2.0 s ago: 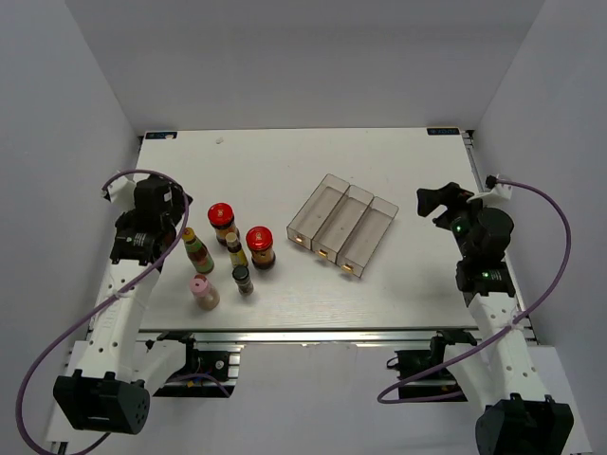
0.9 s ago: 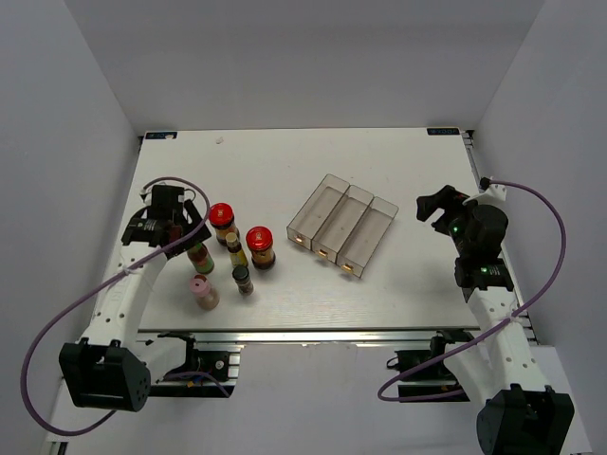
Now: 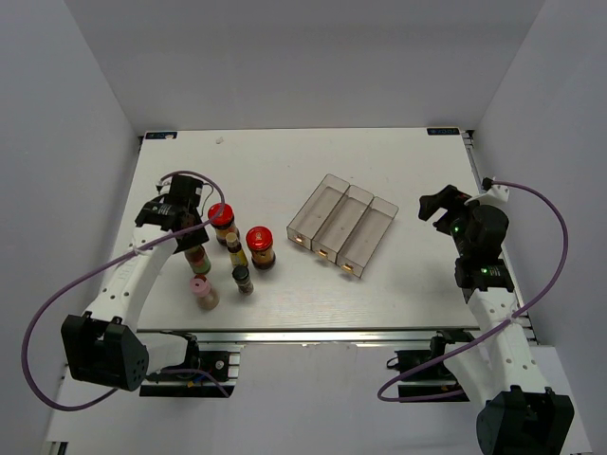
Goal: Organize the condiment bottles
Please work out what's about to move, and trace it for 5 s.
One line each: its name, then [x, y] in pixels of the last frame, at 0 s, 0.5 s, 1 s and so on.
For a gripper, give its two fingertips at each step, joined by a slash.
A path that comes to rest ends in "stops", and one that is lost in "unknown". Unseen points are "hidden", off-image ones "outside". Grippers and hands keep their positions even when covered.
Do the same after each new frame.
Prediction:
green-labeled sauce bottle with yellow cap: [195, 252] [192, 237] [193, 198] [232, 179] [299, 165] [316, 171] [324, 176] [329, 183] [328, 186] stops
robot's left gripper: [183, 247]/[197, 242] [182, 234]/[196, 229] [174, 195]/[189, 188] [220, 173]/[234, 169] [289, 164]/[302, 164] [311, 158]/[323, 160] [316, 168]/[328, 171] [321, 172]/[332, 176] [321, 170]/[338, 177] [317, 161]/[345, 171] [246, 182]/[280, 181]
robot's right gripper: [423, 196]/[449, 207] [423, 196]/[450, 207] [424, 197]/[450, 207] [422, 199]/[448, 210] [425, 199]/[452, 210] [425, 202]/[452, 214] [424, 203]/[451, 215] [423, 204]/[450, 215] [422, 205]/[449, 216] [412, 206]/[438, 213] [373, 213]/[400, 210]

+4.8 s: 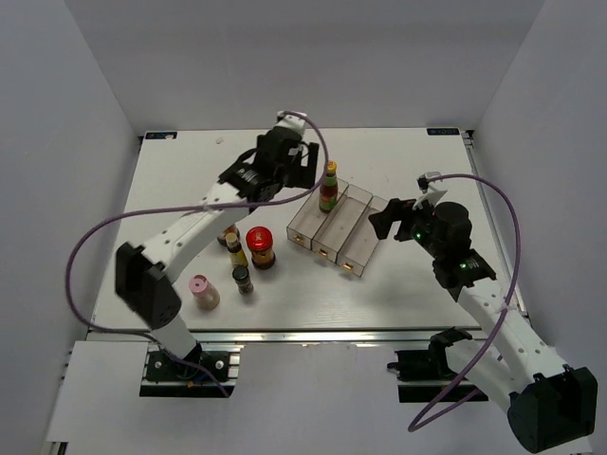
small yellow-labeled bottle: [236, 251] [236, 251] [236, 251] [234, 251] [232, 243] [242, 209] [280, 194] [302, 203] [311, 206] stops
robot's left gripper: [277, 167]/[309, 173] [221, 222]/[254, 213] [209, 243]/[237, 232] [219, 242]/[238, 234] [219, 244]/[229, 240] [223, 197]/[234, 192] [272, 178]/[283, 176] [296, 190]/[307, 191] [304, 195]/[315, 196] [305, 194]/[323, 196] [291, 191]/[321, 196]
robot's right gripper: [371, 215]/[397, 211] [379, 211]/[408, 211] [382, 211]/[411, 211] [382, 211]/[411, 212] [383, 211]/[413, 212] [384, 211]/[413, 212] [391, 209]/[421, 212] [393, 212]/[424, 216] [394, 212]/[424, 216] [394, 213]/[424, 216] [389, 213]/[419, 215]

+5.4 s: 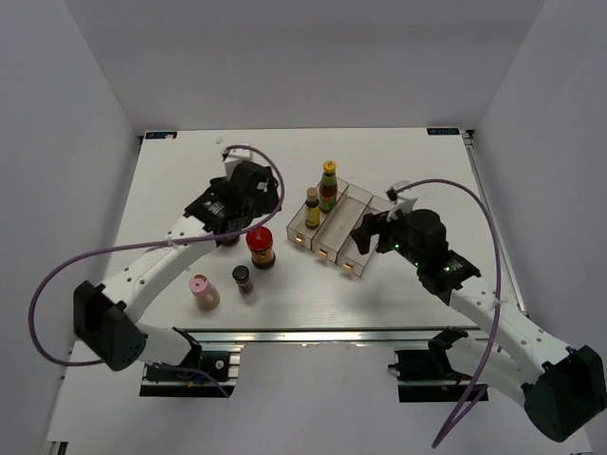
red-lidded sauce jar: [261, 247] [261, 247] [261, 247] [262, 249] [277, 248] [323, 216] [351, 205] [352, 199] stops
robot's left gripper: [239, 205]/[271, 199] [188, 254]/[217, 235] [193, 254]/[221, 235] [193, 253]/[221, 235] [192, 253]/[220, 234] [192, 251]/[220, 233] [192, 252]/[221, 233] [191, 251]/[220, 232] [193, 225]/[220, 206] [204, 214]/[231, 198] [208, 218]/[235, 205]
robot's right gripper: [351, 231]/[377, 222] [298, 252]/[320, 231] [256, 254]/[275, 232] [248, 247]/[263, 229] [261, 251]/[277, 232] [318, 206]/[340, 193] [339, 190]/[361, 181] [342, 187]/[363, 178] [340, 188]/[360, 178] [341, 170]/[368, 158] [368, 164]/[399, 160]

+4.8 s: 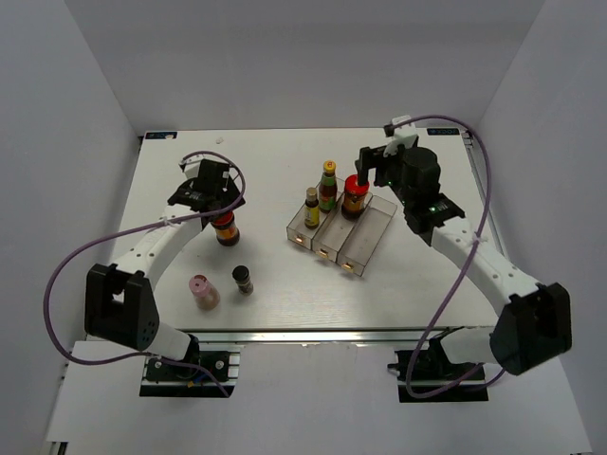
red-lidded sauce jar: [224, 224] [228, 224] [229, 226] [248, 203] [273, 184] [308, 183] [329, 199] [338, 214] [337, 216] [338, 218] [337, 222]
robot's left gripper: [206, 216]/[234, 202] [212, 218]/[234, 207] [213, 220]/[235, 209] [224, 200]/[248, 190] [250, 163]/[275, 157] [293, 160]/[318, 161] [319, 176]/[343, 180] [330, 194]/[353, 200] [330, 197]/[353, 203] [332, 199]/[354, 206] [329, 195]/[357, 205]
robot's right gripper: [356, 161]/[387, 152] [378, 177]/[410, 176] [388, 183]/[420, 184] [390, 188]/[422, 189] [390, 188]/[422, 189] [392, 187]/[425, 189] [395, 191]/[428, 193] [402, 196]/[435, 200] stops

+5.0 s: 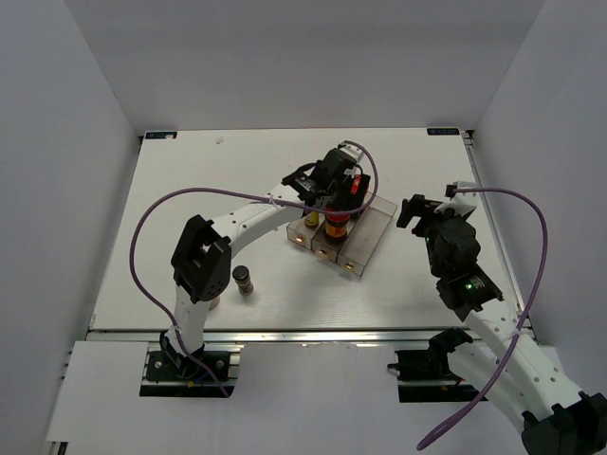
pink-capped spice shaker: [204, 292] [204, 292] [204, 292] [204, 292] [204, 292] [200, 291] [224, 228] [318, 187] [389, 190] [383, 204] [378, 214]
robot's left gripper: [329, 195]/[357, 206] [288, 183]/[321, 186] [186, 240]/[213, 217] [156, 253]/[179, 225] [155, 252]/[177, 224] [156, 252]/[178, 224] [156, 250]/[178, 222] [185, 240]/[208, 217] [212, 227]/[237, 210] [213, 234]/[239, 218] [214, 239]/[240, 223]
robot's right gripper: [405, 199]/[438, 203] [358, 217]/[385, 207] [253, 276]/[262, 244] [203, 295]/[203, 263] [200, 305]/[199, 276] [194, 298]/[195, 280] [198, 255]/[205, 238] [301, 175]/[317, 167] [390, 184]/[409, 186] [380, 197]/[398, 198] [376, 204]/[392, 206]

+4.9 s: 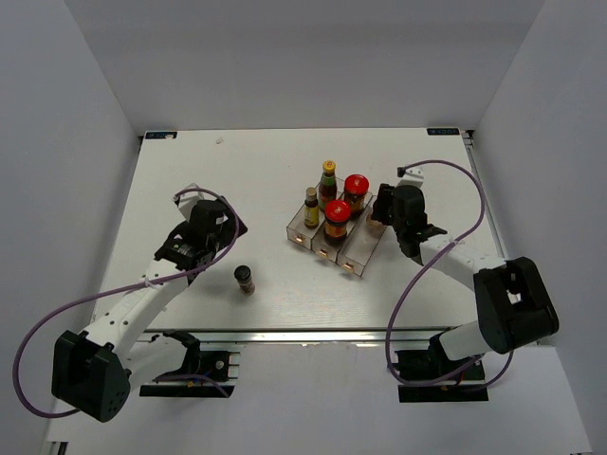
small black-capped spice jar: [245, 280] [245, 280] [245, 280] [245, 280] [253, 273] [291, 246] hidden [365, 228] stops
robot's left gripper: [214, 239]/[240, 223] [220, 248]/[246, 233] [220, 263]/[249, 252] [232, 275]/[260, 268] [241, 275]/[257, 274] [293, 237]/[309, 239] [363, 211]/[377, 217] [357, 225]/[371, 232] [359, 229]/[372, 236] [355, 227]/[376, 239] [358, 213]/[385, 229]
robot's right gripper: [376, 203]/[393, 205] [369, 206]/[395, 209] [378, 190]/[407, 195] [395, 196]/[425, 203] [400, 197]/[430, 205] [406, 197]/[437, 206] [411, 199]/[442, 209] [418, 202]/[449, 213] stops

